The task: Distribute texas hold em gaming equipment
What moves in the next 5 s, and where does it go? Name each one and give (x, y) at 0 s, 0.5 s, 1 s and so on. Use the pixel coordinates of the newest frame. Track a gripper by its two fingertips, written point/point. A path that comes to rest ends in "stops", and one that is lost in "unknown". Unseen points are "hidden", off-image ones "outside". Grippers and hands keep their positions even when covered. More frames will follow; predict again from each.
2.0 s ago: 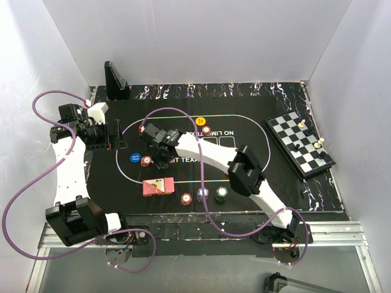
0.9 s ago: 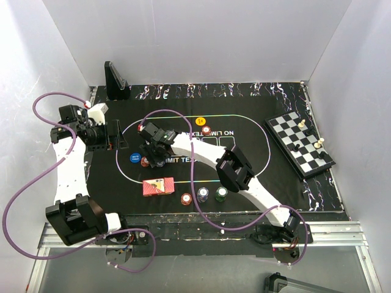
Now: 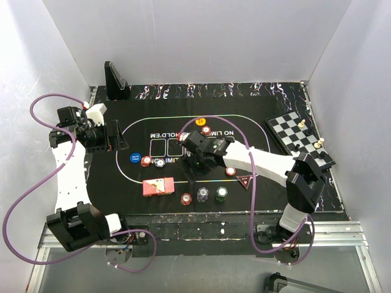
blue-white chip stack: (202, 193) (202, 193) (202, 193) (204, 187) (211, 158) (220, 127) (220, 128) hidden (220, 128) stops
robot's right gripper: (190, 183)/(205, 172) (193, 195)/(208, 184) (198, 196)/(207, 190) (199, 195)/(207, 190) (204, 152)/(213, 149) (219, 129)/(228, 128) (214, 127)/(226, 126) (207, 132)/(223, 129) (195, 185)/(211, 175) (194, 200)/(209, 190) (199, 200)/(207, 195)

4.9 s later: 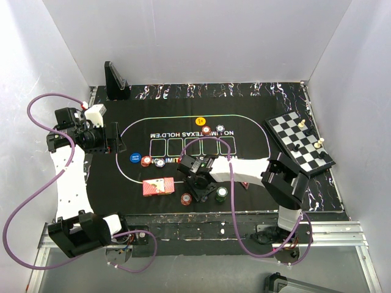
blue-white poker chip: hidden hidden hidden (208, 168) (208, 168) (208, 168) (208, 168) (208, 168) (207, 173) (207, 176) (206, 183)
blue-white chip stack: (202, 195) (202, 193) hidden (246, 164) (249, 167) (249, 165) (249, 165) (249, 165) (249, 165) (249, 165) hidden
robot's right gripper: (199, 200)/(207, 195) (198, 197)/(206, 191) (211, 172)/(221, 169) (240, 164)/(250, 164) (244, 168)/(259, 169) (230, 149)/(248, 149) (207, 161)/(219, 158) (203, 163)/(213, 161) (200, 168)/(207, 167) (200, 173)/(208, 171) (201, 176)/(208, 174)

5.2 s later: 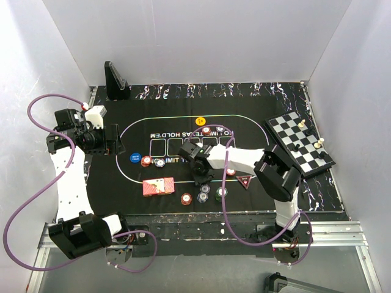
blue-white poker chip: (205, 189) (208, 197) stops
green chip stack: (221, 193) (221, 193) (221, 193) (221, 193) (216, 185) (196, 175) (165, 167) (154, 172) (150, 172) stops
robot's right gripper: (200, 185)/(206, 183) (197, 189)/(209, 185) (213, 186)/(228, 181) (216, 193)/(228, 190) (217, 193)/(227, 191) (191, 171)/(201, 168) (159, 167)/(168, 164) (149, 177)/(157, 174) (144, 172)/(152, 169) (141, 173)/(153, 169) (147, 158)/(160, 152)

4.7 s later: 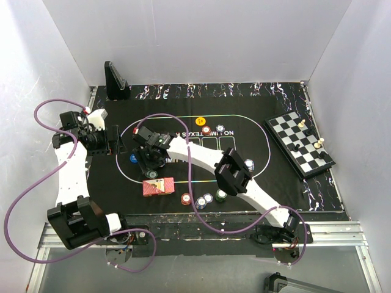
green chip stack: (221, 195) (221, 195) (221, 195) (221, 195) (221, 195) (221, 195) hidden (225, 130) (228, 128) (232, 126) (232, 126)
robot's right gripper: (143, 172)/(155, 167) (172, 162)/(188, 155) (216, 191)/(234, 186) (212, 195)/(228, 190) (216, 196)/(227, 193) (217, 196)/(226, 193) (217, 159)/(226, 158) (221, 128)/(230, 128) (227, 122)/(236, 123) (228, 125)/(237, 127) (228, 124)/(244, 127)

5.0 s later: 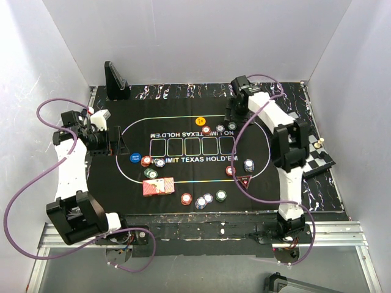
green chip stack: (221, 196) (221, 196) (221, 196) (221, 196) (220, 195) (225, 189) (239, 193) stops
robot's left gripper: (113, 154)/(130, 152) (111, 153)/(129, 153) (111, 154)/(129, 153) (111, 154)/(129, 154) (111, 154)/(129, 154) (111, 154)/(129, 154) (111, 155)/(129, 155) (126, 157)/(141, 164) (149, 174)/(155, 191) (158, 175)/(159, 194) (160, 176)/(159, 196)
robot's right gripper: (228, 124)/(245, 126) (211, 174)/(230, 170) (211, 196)/(230, 191) (213, 199)/(226, 196) (214, 198)/(224, 196) (221, 189)/(231, 188) (235, 192)/(245, 192) (233, 188)/(250, 189) (224, 169)/(242, 170) (223, 165)/(240, 166) (222, 165)/(239, 166)

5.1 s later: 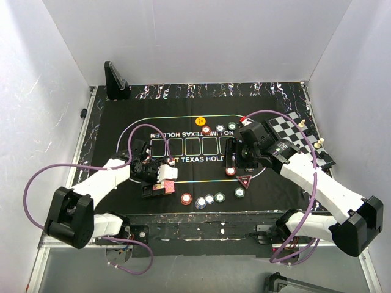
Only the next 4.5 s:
red playing card box: (158, 186) (158, 186) (158, 187) (158, 188) (168, 166) (170, 158) (173, 156) (176, 154) stops
robot's left gripper: (161, 178)/(160, 198) (161, 178)/(160, 198) (161, 182)/(159, 201) (160, 185)/(159, 198) (166, 162)/(168, 175) (169, 156)/(171, 168) (172, 152)/(175, 165) (174, 150)/(177, 163) (174, 147)/(178, 161) (156, 131)/(168, 147)
robot's right gripper: (222, 165)/(239, 166) (220, 165)/(236, 165) (219, 163)/(235, 164) (218, 162)/(234, 163) (203, 160)/(218, 162) (189, 148)/(198, 153) (183, 149)/(192, 155) (176, 152)/(183, 157) (176, 150)/(178, 152) (180, 150)/(182, 152)

